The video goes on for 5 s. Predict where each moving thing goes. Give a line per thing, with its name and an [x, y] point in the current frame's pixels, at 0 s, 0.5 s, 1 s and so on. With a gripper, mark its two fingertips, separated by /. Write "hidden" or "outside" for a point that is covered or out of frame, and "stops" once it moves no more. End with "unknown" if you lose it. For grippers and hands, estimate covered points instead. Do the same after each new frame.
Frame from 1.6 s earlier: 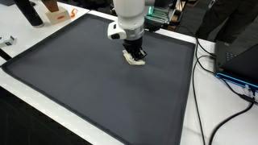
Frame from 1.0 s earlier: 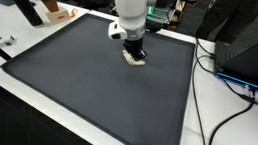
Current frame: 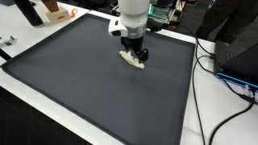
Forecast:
gripper: [128, 52]/[140, 62] [128, 47]/[141, 57] [130, 38]/[144, 48] [133, 32]/[147, 42] [133, 30]/[142, 39] [131, 33]/[134, 41] [130, 35]/[128, 42] [126, 37]/[122, 44] [123, 39]/[117, 47] [121, 40]/[114, 50] [121, 42]/[115, 53]

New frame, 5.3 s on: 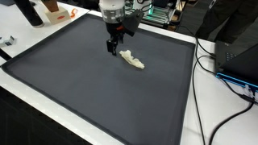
gripper: [121, 44]/[115, 55] [124, 46]/[118, 58] [129, 48]/[125, 61] [135, 52]/[133, 66] [140, 55]/[139, 70] [143, 57]/[143, 73] [143, 57]/[145, 74] [143, 58]/[147, 74] [142, 59]/[149, 76] [137, 55]/[148, 69] [130, 47]/[145, 58]

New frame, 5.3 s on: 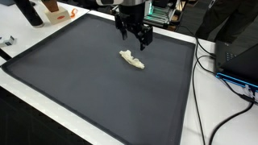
gripper: [125, 39]/[141, 49] [122, 29]/[139, 37] [121, 26]/[139, 34] [121, 35]/[138, 42] [124, 49]/[140, 54] [126, 55]/[142, 60] [127, 57]/[143, 61] [129, 59]/[138, 62] [133, 61]/[135, 61] stops

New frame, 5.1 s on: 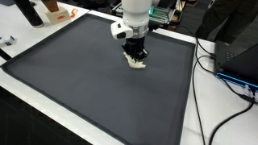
gripper: [134, 61]/[135, 62] [131, 60]/[137, 63] [127, 57]/[142, 64] [128, 52]/[144, 60] [130, 41]/[147, 49] [130, 37]/[147, 45] [128, 34]/[145, 42] [126, 34]/[137, 40] [122, 35]/[125, 39] [120, 38]/[119, 42] [122, 41]/[121, 46]

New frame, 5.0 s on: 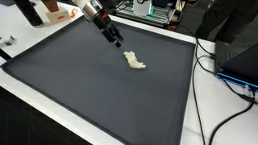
gripper: [122, 41]/[121, 46] [122, 43]/[120, 50] [123, 45]/[120, 52] [122, 47]/[118, 56] [121, 48]/[119, 59] [121, 49]/[121, 61] [120, 51]/[126, 64] [124, 55]/[136, 67] [130, 59]/[145, 71] [133, 62]/[149, 72] [136, 64]/[151, 74]

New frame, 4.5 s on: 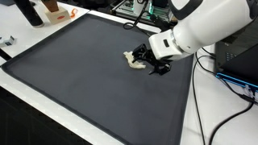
gripper: [134, 62]/[149, 72] [136, 64]/[151, 74] [136, 64]/[151, 74] [138, 60]/[153, 69] [138, 55]/[153, 65] [139, 53]/[153, 61] [136, 51]/[151, 59] [133, 50]/[150, 57] [128, 48]/[145, 54] [126, 41]/[140, 48] [124, 36]/[136, 42]

